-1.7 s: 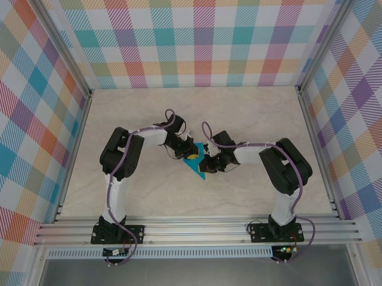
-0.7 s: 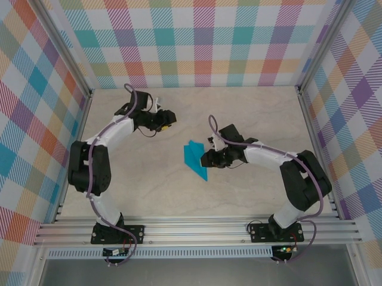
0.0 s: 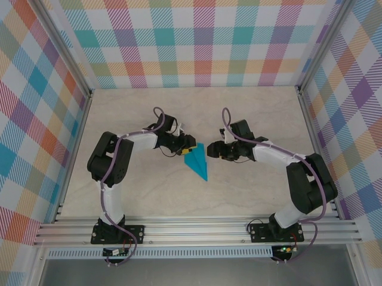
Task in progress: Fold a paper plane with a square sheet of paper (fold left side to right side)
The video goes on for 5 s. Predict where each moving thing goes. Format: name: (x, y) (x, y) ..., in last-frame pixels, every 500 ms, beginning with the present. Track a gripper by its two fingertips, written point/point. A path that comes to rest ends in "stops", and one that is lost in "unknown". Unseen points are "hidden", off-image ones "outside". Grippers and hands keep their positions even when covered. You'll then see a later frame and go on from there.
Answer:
blue paper sheet: (196, 159) (196, 159) (196, 159) (196, 158) (198, 148) (199, 125) (201, 107) (202, 113) (204, 118) (207, 126) (205, 134)
robot's left gripper: (192, 150)/(197, 147) (196, 153)/(202, 149) (191, 154)/(198, 150) (197, 158)/(201, 155) (199, 151)/(199, 151) (197, 113)/(198, 113) (200, 102)/(200, 102) (201, 109)/(202, 108) (188, 115)/(196, 112) (146, 118)/(161, 116) (122, 122)/(141, 117)
robot's right gripper: (207, 153)/(216, 155) (210, 151)/(218, 153) (210, 152)/(219, 154) (210, 152)/(219, 154) (212, 152)/(220, 155) (216, 135)/(223, 141) (208, 128)/(209, 132) (207, 122)/(208, 124) (209, 126)/(210, 126) (212, 136)/(213, 136) (210, 147)/(211, 146)

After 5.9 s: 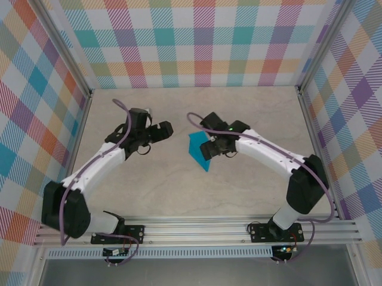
blue paper sheet: (200, 149) (202, 149) (202, 151) (205, 155) (205, 157) (205, 159) (205, 159) (205, 159) (203, 159) stops
robot's left gripper: (154, 135)/(170, 129) (190, 147)/(199, 142) (200, 145)/(200, 144) (204, 148)/(204, 148) (204, 152)/(204, 152) (198, 151)/(203, 149) (190, 159)/(198, 157) (195, 169)/(204, 166) (196, 167)/(198, 167) (193, 167)/(195, 166) (192, 167)/(196, 166)
robot's right gripper: (207, 153)/(225, 145) (216, 145)/(234, 147) (215, 145)/(228, 148) (210, 147)/(214, 150) (203, 143)/(207, 146) (201, 144)/(206, 147) (200, 144)/(205, 147) (200, 144)/(205, 148) (201, 145)/(207, 149) (197, 149)/(200, 151) (192, 149)/(195, 151)

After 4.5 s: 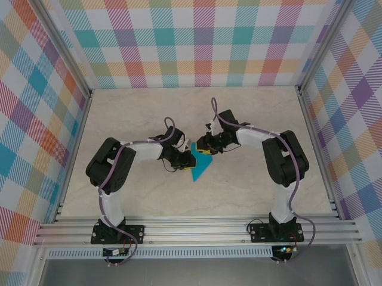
robot's left gripper: (193, 167)/(195, 166) (192, 167)/(196, 166) (184, 168)/(192, 169) (196, 169)/(205, 176) (193, 170)/(200, 180) (192, 171)/(196, 177) (192, 174)/(194, 177) (192, 176)/(193, 177) (187, 174)/(187, 174) stops
robot's right gripper: (196, 149)/(200, 151) (192, 149)/(195, 151) (193, 150)/(196, 152) (193, 150)/(196, 152) (193, 150)/(196, 152) (193, 150)/(196, 152) (193, 149)/(199, 152) (208, 142)/(216, 146) (210, 152)/(217, 157) (207, 158)/(210, 161) (199, 158)/(202, 161)

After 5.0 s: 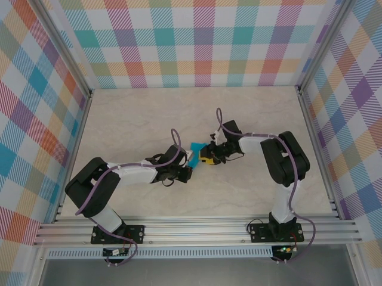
robot's left gripper: (190, 173)/(190, 173) (190, 173)/(191, 174) (187, 165)/(194, 167) (192, 162)/(199, 164) (194, 162)/(194, 162) (189, 159)/(189, 159) stops
robot's right gripper: (199, 159)/(202, 161) (195, 156)/(199, 159) (195, 156)/(199, 159) (195, 156)/(199, 159) (195, 156)/(199, 159) (196, 151)/(201, 154) stops

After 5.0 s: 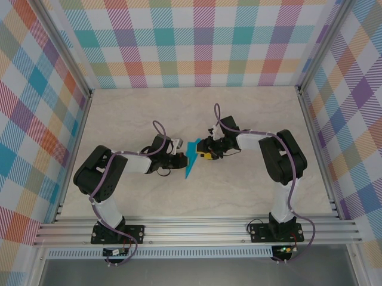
robot's left gripper: (188, 162)/(188, 162) (188, 161)/(188, 161) (188, 161)/(188, 161) (189, 161)/(189, 161) (189, 161)/(189, 161) (189, 157)/(191, 157) (194, 168)/(196, 168) (194, 170)/(195, 170) (192, 174)/(194, 174) (190, 183)/(192, 183) (190, 173)/(192, 174)
robot's right gripper: (195, 152)/(200, 156) (193, 149)/(197, 152) (188, 148)/(192, 151) (189, 150)/(193, 153) (189, 151)/(194, 153) stops

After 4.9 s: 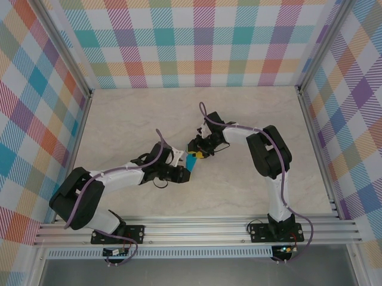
robot's left gripper: (189, 177)/(191, 177) (191, 175)/(193, 175) (191, 175)/(192, 175) (191, 175)/(192, 175) (191, 175)/(192, 175) (191, 175)/(191, 175) (191, 175)/(191, 175) (191, 176)/(191, 176) (184, 178)/(189, 179) (166, 163)/(179, 165) (152, 155)/(168, 154)
robot's right gripper: (189, 153)/(193, 156) (189, 153)/(193, 156) (193, 155)/(194, 156) (189, 161)/(191, 162) (191, 158)/(192, 158) (194, 149)/(196, 150) (197, 144)/(199, 145) (200, 141)/(202, 141) (199, 140)/(202, 141) (205, 130)/(216, 133) (192, 162)/(200, 166)

